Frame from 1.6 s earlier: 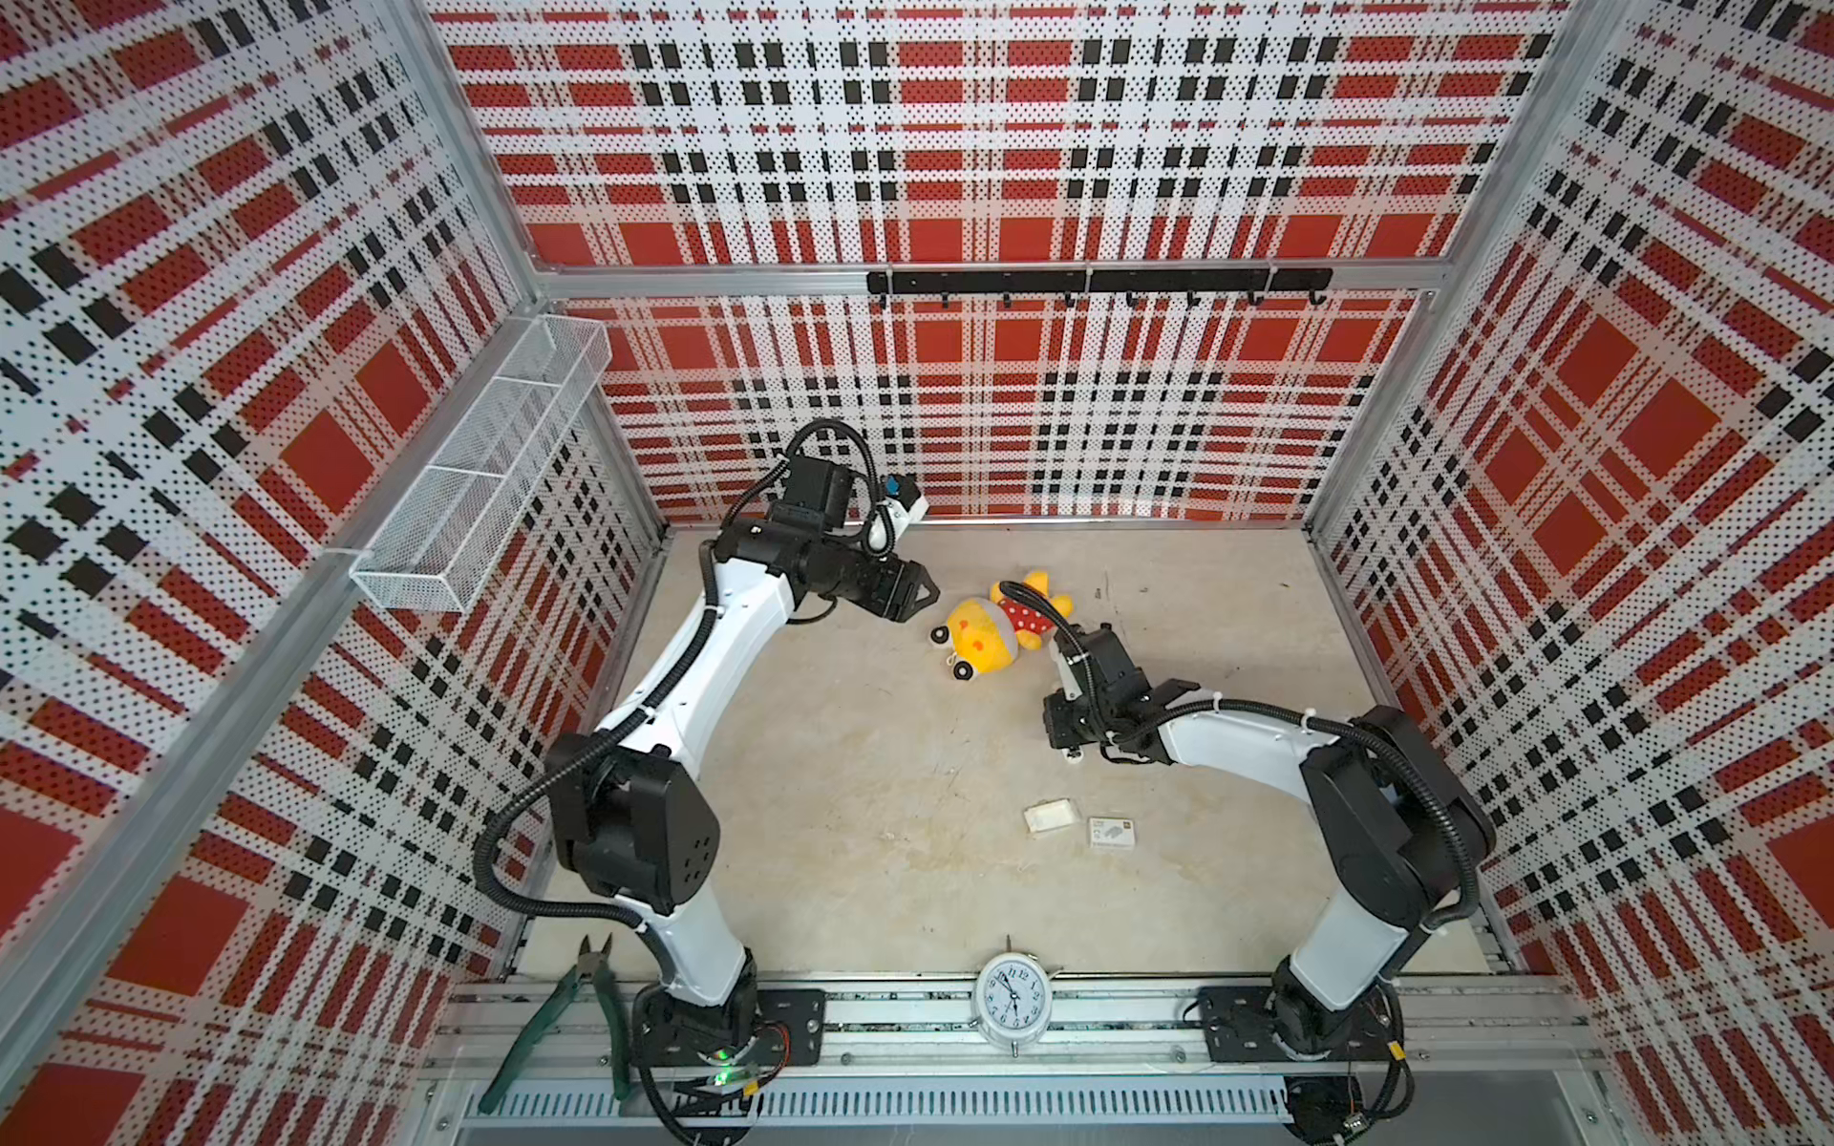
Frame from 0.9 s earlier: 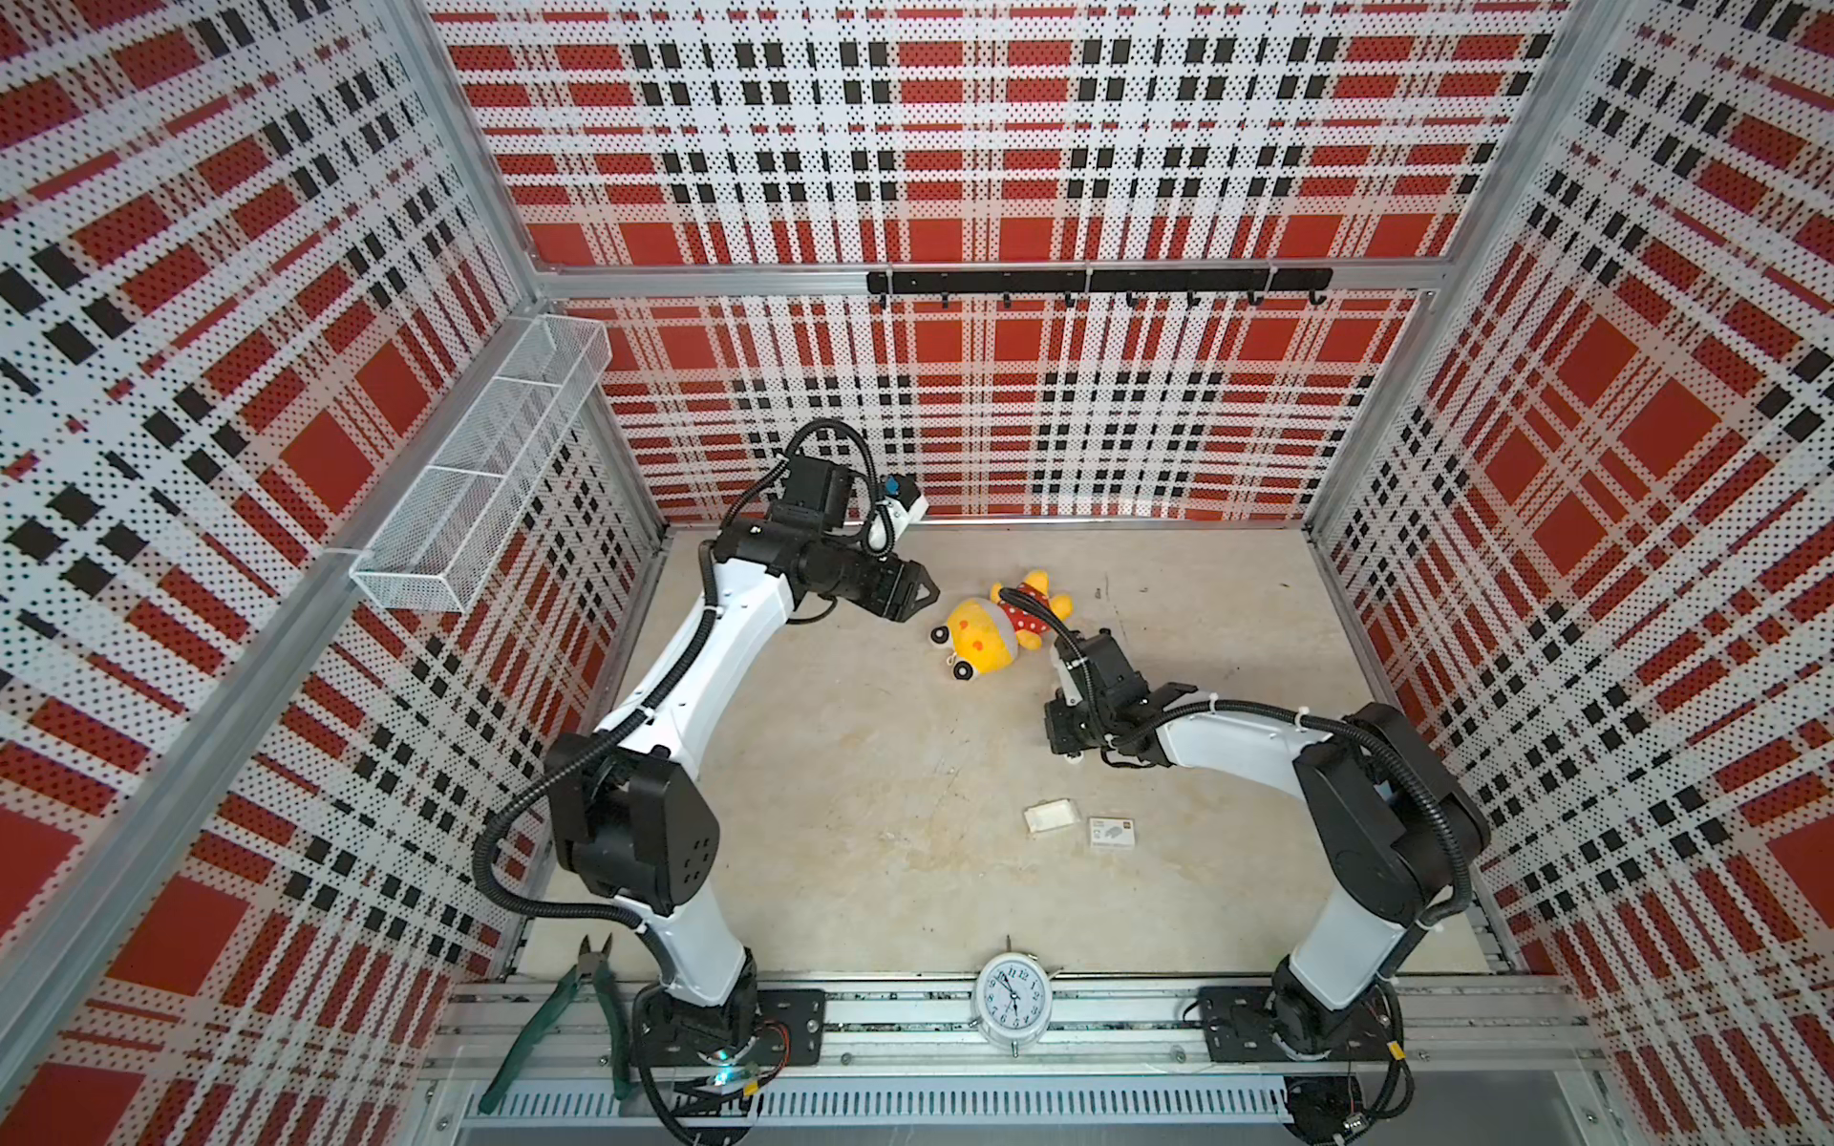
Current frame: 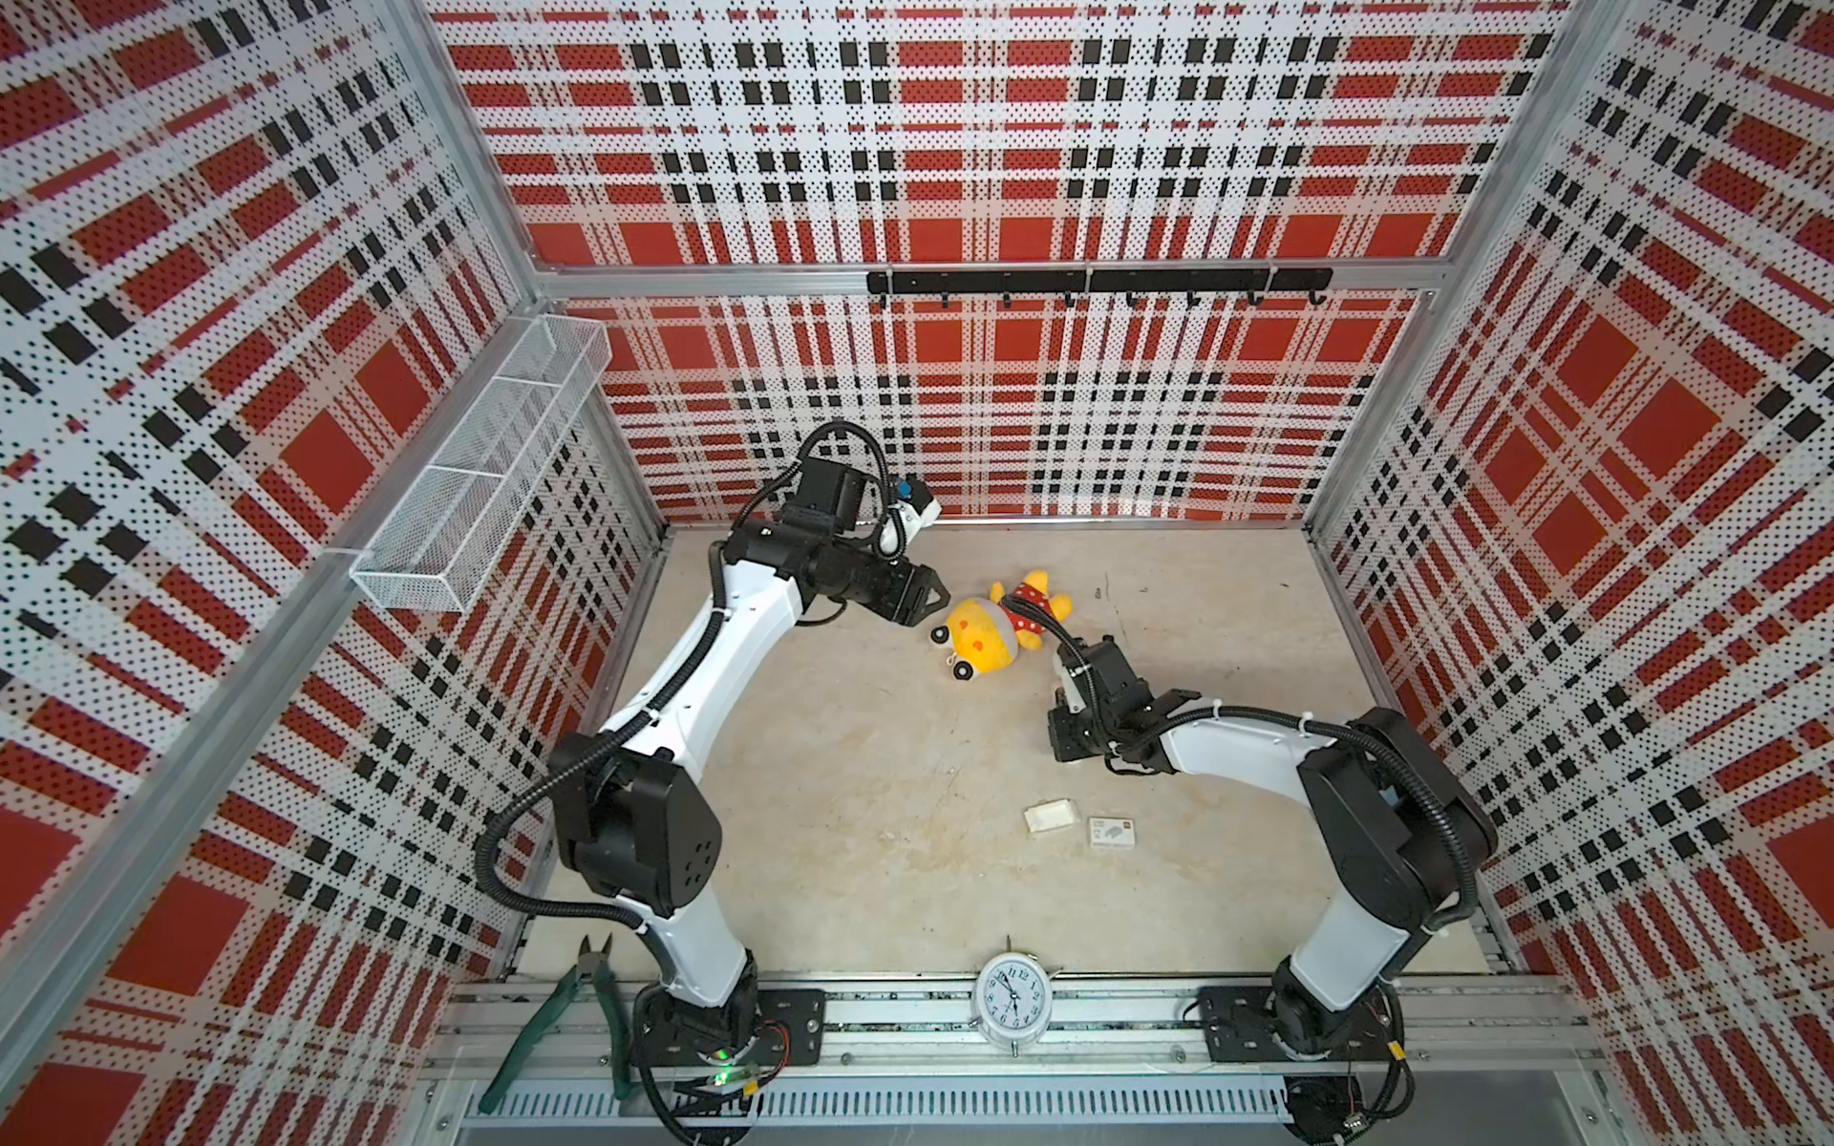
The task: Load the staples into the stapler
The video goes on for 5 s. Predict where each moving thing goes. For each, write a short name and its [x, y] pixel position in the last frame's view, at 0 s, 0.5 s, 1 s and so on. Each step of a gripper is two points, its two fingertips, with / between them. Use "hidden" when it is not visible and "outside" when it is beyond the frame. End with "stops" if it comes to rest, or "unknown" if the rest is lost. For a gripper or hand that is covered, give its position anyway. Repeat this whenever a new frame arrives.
pink mini stapler: [1069, 725] [1069, 723] [1069, 722] [1066, 721] [1042, 719] [990, 729] [985, 733] stops
robot's left gripper: [914, 583]/[947, 600] [914, 582]/[947, 600] [873, 554]/[906, 569] [876, 559]/[909, 575] [874, 562]/[907, 578] [827, 568]/[861, 582] [852, 617]/[881, 633] [902, 669]/[922, 676] [919, 693]/[936, 698] [930, 692]/[945, 697] [948, 699]/[961, 704]
robot's right gripper: [1052, 732]/[1066, 729] [1055, 727]/[1071, 724] [1063, 739]/[1088, 734] [1058, 747]/[1078, 743] [1044, 739]/[1058, 735] [983, 757]/[996, 746] [991, 741]/[1007, 731] [1008, 777]/[1015, 776] [1007, 774]/[1015, 774] [1004, 766]/[1011, 767] [1003, 755]/[1010, 756]

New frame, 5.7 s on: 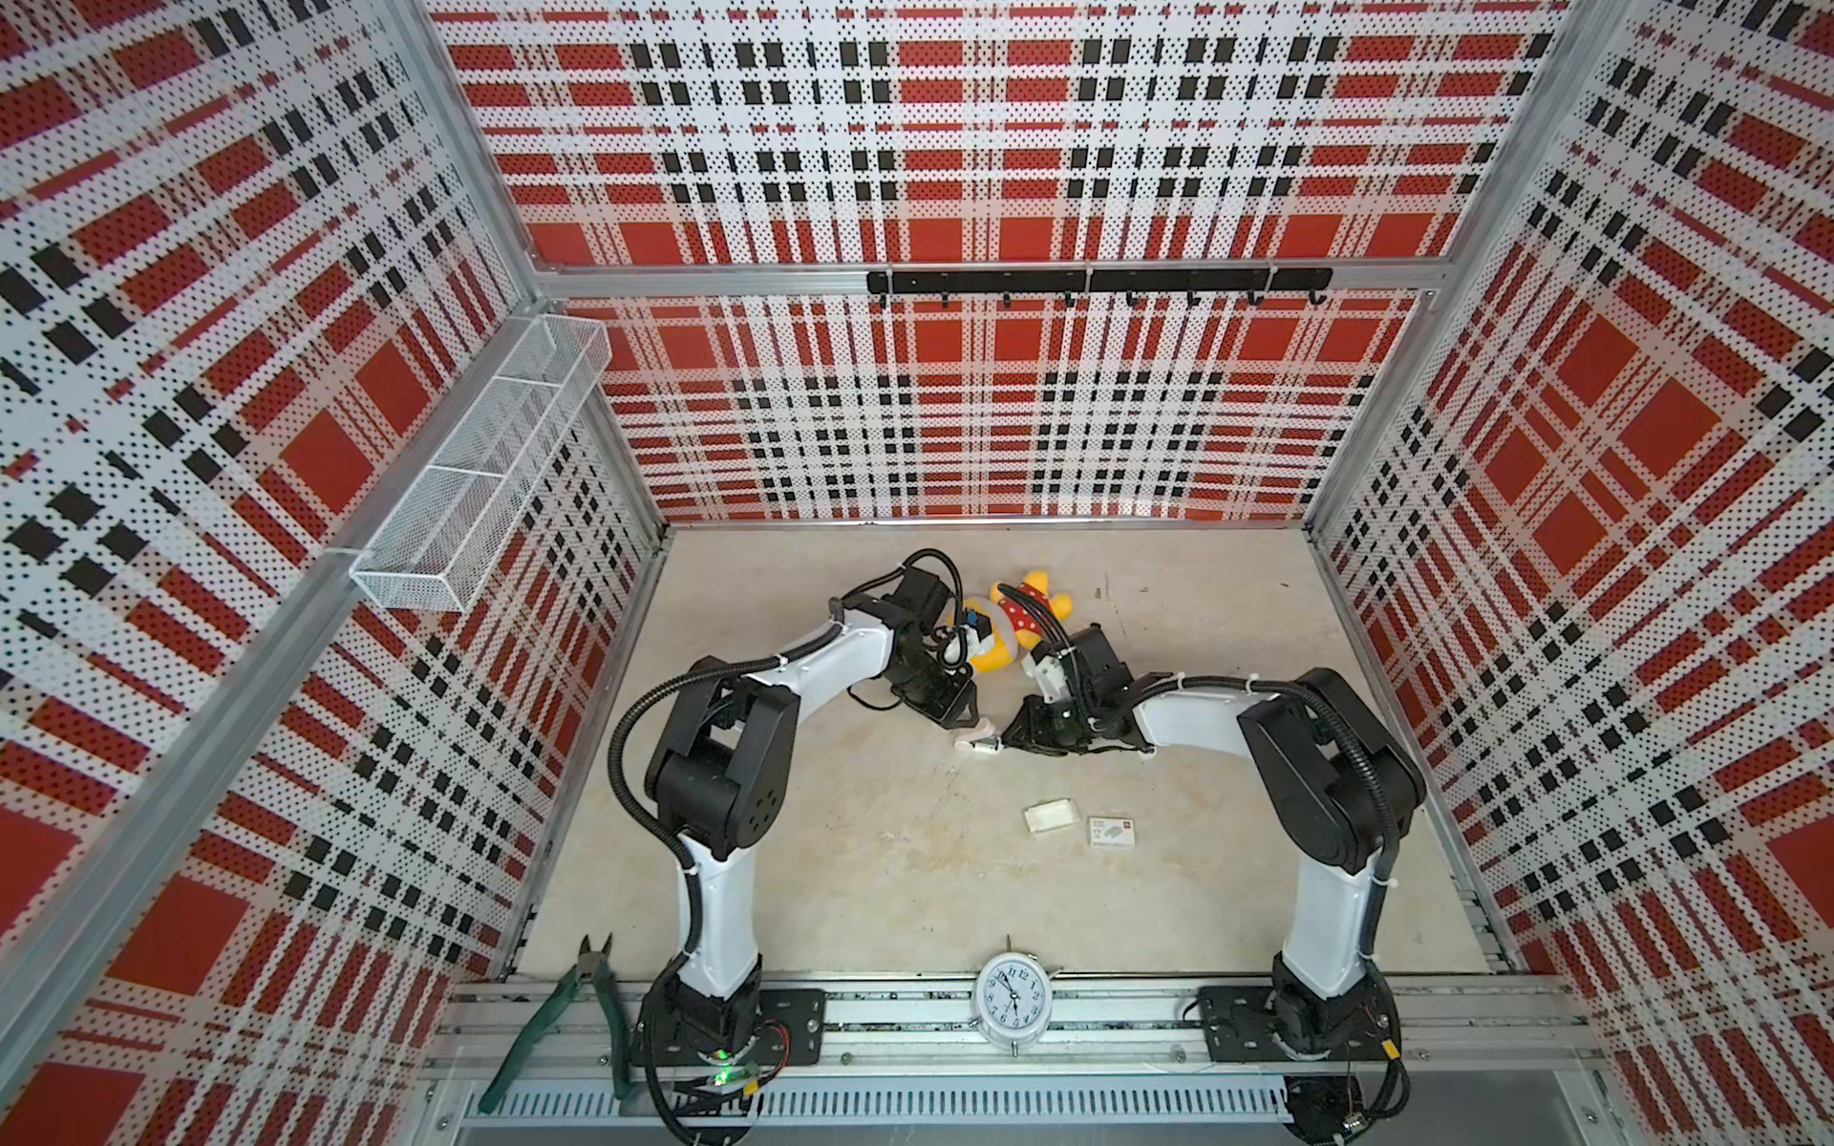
robot's left gripper: [957, 711]/[974, 721] [966, 697]/[980, 717] [971, 705]/[977, 734] [972, 714]/[976, 742] [975, 713]/[978, 741] [982, 720]/[983, 737] [984, 721]/[985, 734] [991, 727]/[991, 740] stops
robot's right gripper: [1004, 739]/[1012, 740] [1028, 724]/[1036, 725] [1094, 716]/[1103, 717] [1127, 712]/[1137, 715] stops

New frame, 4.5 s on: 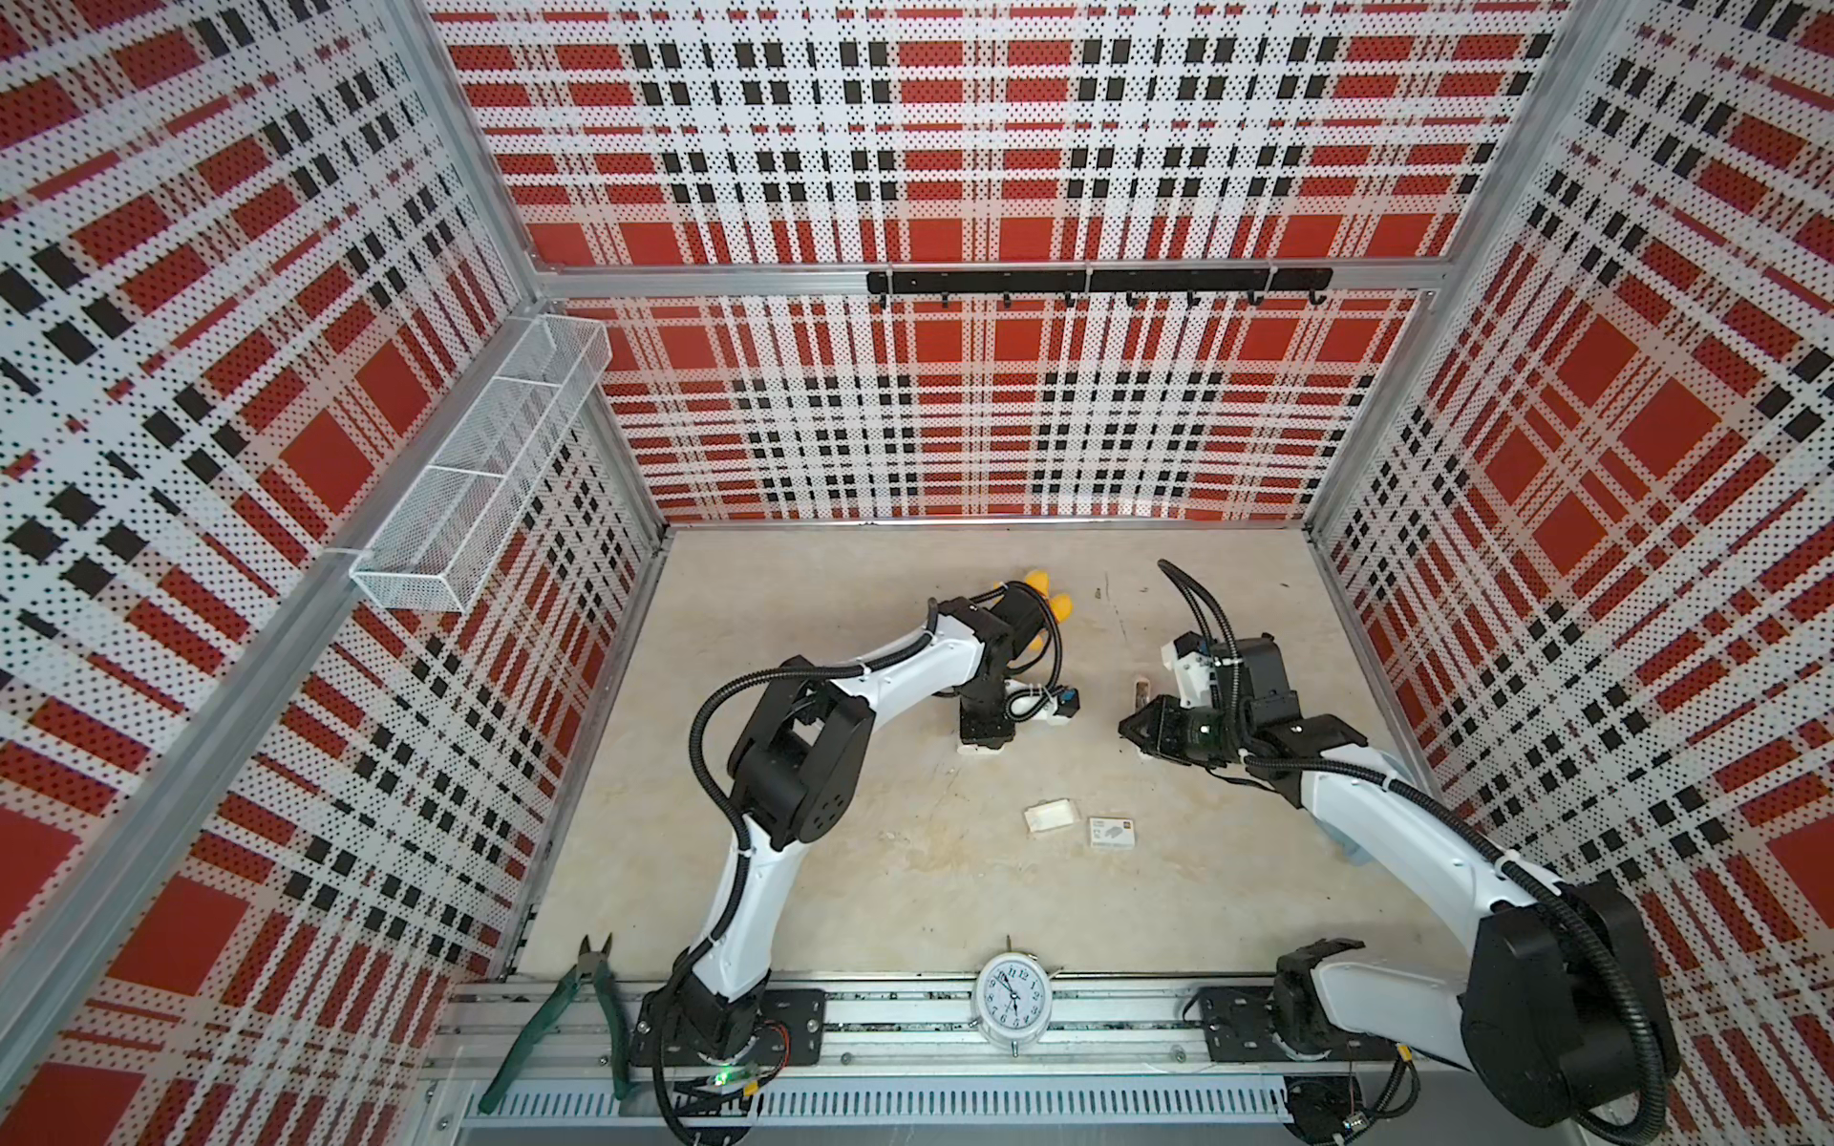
robot's left gripper: [996, 735]/[997, 748] [996, 735]/[996, 748] [996, 735]/[996, 748] [994, 733]/[994, 746] [989, 734]/[989, 748] [984, 734]/[984, 754] [987, 714]/[988, 742] [975, 656]/[983, 690] [962, 647]/[974, 679] stops

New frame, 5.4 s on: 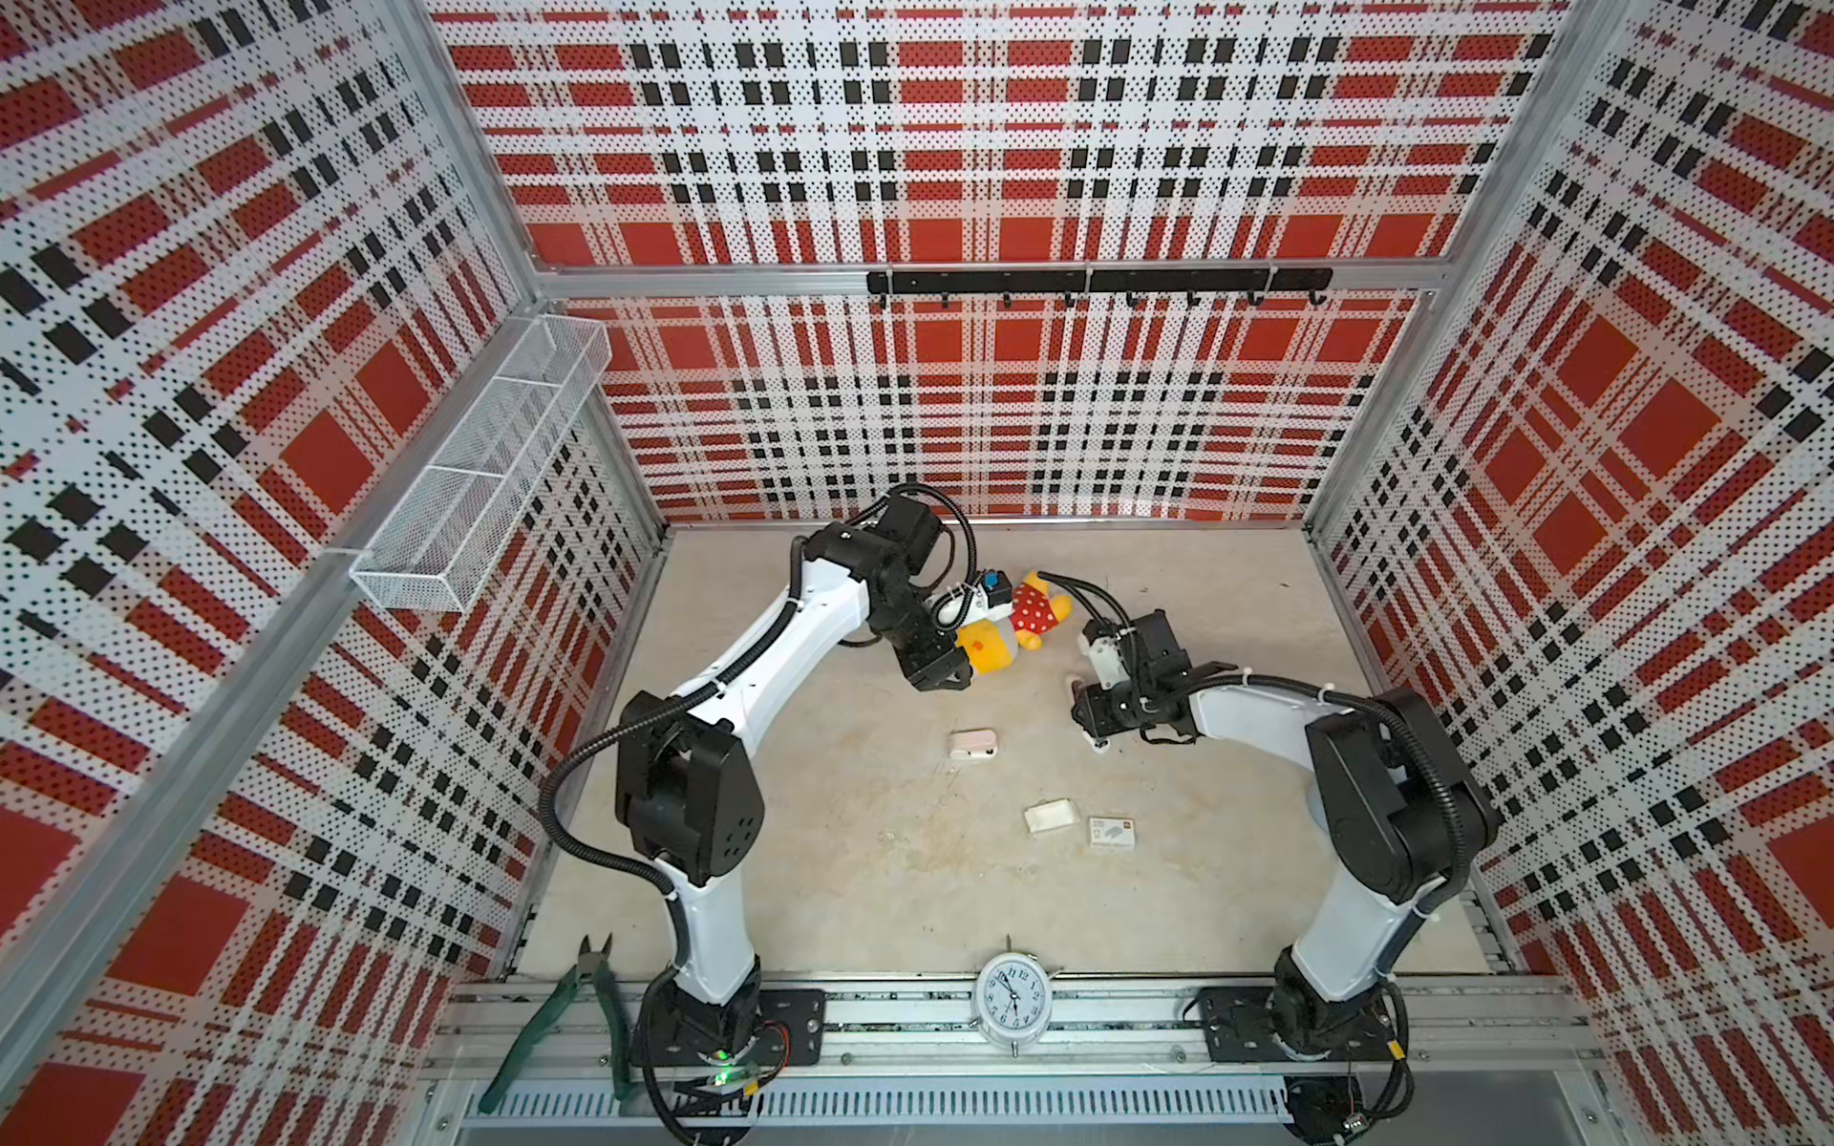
robot's left gripper: [951, 653]/[964, 685] [957, 650]/[972, 681] [1000, 652]/[1015, 682] [1002, 649]/[1020, 676] [1002, 649]/[1020, 675] [1000, 651]/[1017, 676] [999, 666]/[1016, 692] [1030, 681]/[1044, 712] [1035, 685]/[1046, 714] [1043, 687]/[1053, 714] [1054, 693]/[1061, 717]
robot's right gripper: [1072, 714]/[1089, 709] [1072, 700]/[1095, 694] [1097, 745]/[1110, 748] [1094, 757]/[1103, 761] [1090, 748]/[1098, 752] [1096, 730]/[1104, 734] [1098, 707]/[1107, 711] [1125, 716]/[1134, 720] [1124, 737]/[1130, 741] [1118, 736]/[1123, 739] [1111, 724]/[1116, 727]

